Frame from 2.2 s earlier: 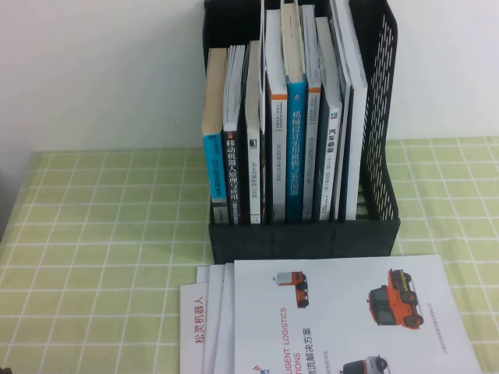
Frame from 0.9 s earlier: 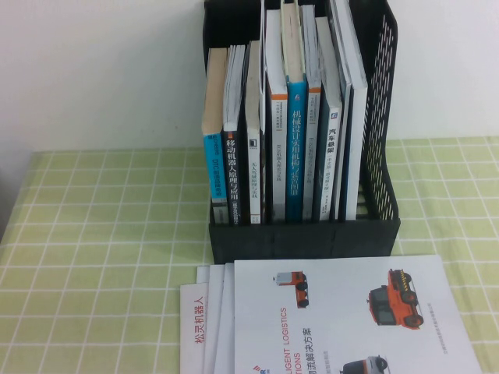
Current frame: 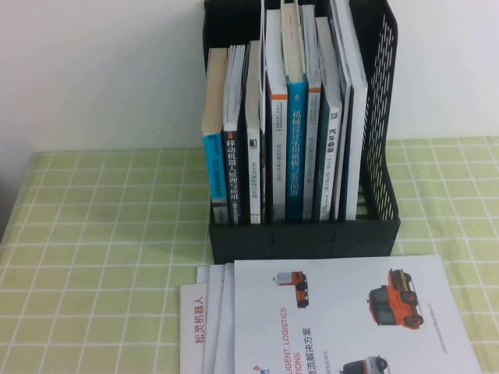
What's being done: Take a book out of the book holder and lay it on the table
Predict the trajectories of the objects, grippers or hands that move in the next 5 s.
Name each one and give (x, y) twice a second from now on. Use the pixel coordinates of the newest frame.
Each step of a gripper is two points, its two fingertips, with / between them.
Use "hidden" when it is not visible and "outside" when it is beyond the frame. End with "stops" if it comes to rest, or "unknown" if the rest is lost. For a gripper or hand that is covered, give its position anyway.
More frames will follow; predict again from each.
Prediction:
white catalogue book with blue back cover: (351, 105) (351, 105) (351, 105) (351, 105) (351, 105) (351, 105) (351, 105) (351, 105) (357, 105) (363, 106) (370, 107)
robot's left gripper: outside (65, 225)/(65, 225) (229, 108)/(229, 108) (352, 59)/(352, 59) (354, 63)/(354, 63) (355, 62)/(355, 62) stops
robot's right gripper: outside outside outside (393, 138)/(411, 130) (354, 120)/(376, 112) (358, 93)/(381, 83) (348, 154)/(370, 143) (348, 155)/(371, 143) (347, 134)/(370, 121) (357, 133)/(381, 118) (351, 144)/(364, 136)

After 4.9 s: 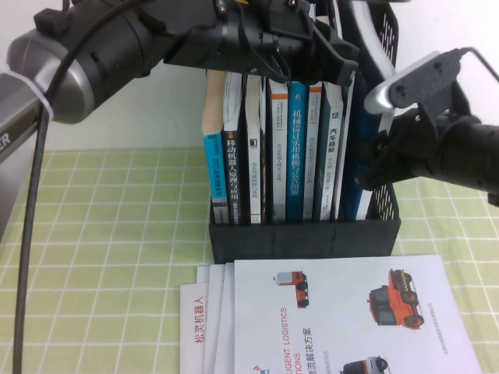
white catalogue book with blue back cover: (368, 107) (385, 98) (404, 77) (323, 185) (339, 273) (329, 305) (333, 317) (337, 339) stops
robot's left gripper: (354, 58)/(354, 58) (346, 59)/(346, 59) outside (78, 72)/(78, 72) (56, 257)/(56, 257) (45, 264)/(45, 264) (45, 268)/(45, 268) (38, 276)/(39, 276) outside outside outside
robot's right gripper: (350, 147)/(371, 134) (378, 96)/(387, 90) outside (354, 229)/(351, 208) (289, 265)/(289, 250) (281, 328)/(280, 315) outside/(310, 341) (298, 313)/(297, 299) outside outside outside

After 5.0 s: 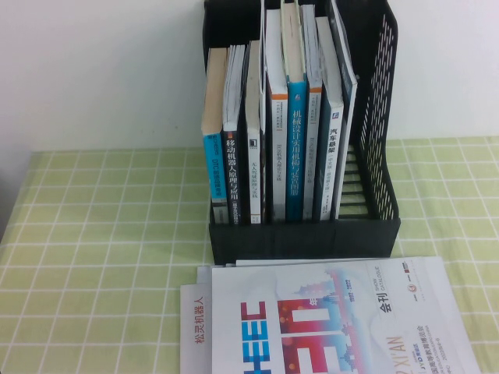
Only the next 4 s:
robot's left gripper: outside outside (7, 349)/(7, 349) outside outside stops

